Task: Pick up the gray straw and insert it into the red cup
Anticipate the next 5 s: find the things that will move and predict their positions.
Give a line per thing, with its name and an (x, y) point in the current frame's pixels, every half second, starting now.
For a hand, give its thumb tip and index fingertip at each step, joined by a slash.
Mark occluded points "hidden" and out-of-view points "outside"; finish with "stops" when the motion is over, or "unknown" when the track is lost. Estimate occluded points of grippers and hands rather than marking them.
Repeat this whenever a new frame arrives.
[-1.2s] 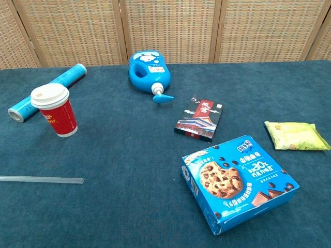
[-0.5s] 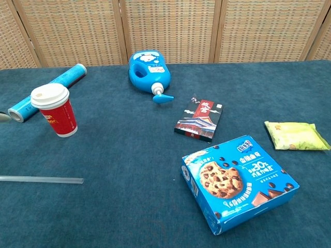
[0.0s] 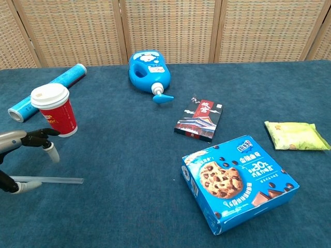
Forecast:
gray translucent straw: (40, 179) (40, 179) (40, 179) (40, 179) (39, 179) (36, 172) (36, 146) (21, 64) (11, 35) (3, 39) (13, 44)
five-fingered robot hand: (41, 183)/(57, 161) (60, 183)/(70, 167) (66, 185)/(72, 173) (70, 186)/(75, 176) (71, 185)/(74, 176) (68, 175)/(69, 168) (60, 142)/(62, 134) (21, 30)/(23, 27) (2, 1)/(3, 1) (0, 2)/(0, 0) (2, 2)/(4, 0)

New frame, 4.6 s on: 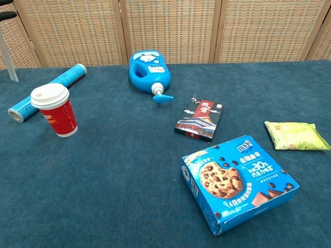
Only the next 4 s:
gray translucent straw: (2, 40) (16, 45) (17, 49) (21, 50) (24, 53) (27, 61) (33, 73) (38, 87) (38, 94)
five-fingered robot hand: (0, 3)/(0, 0) (2, 2)/(5, 0) (4, 8)/(6, 5) (9, 13)/(11, 9) (14, 18)/(15, 15) (19, 28)/(20, 24) (26, 42)/(27, 39) (30, 56)/(32, 49) (23, 55)/(29, 36)

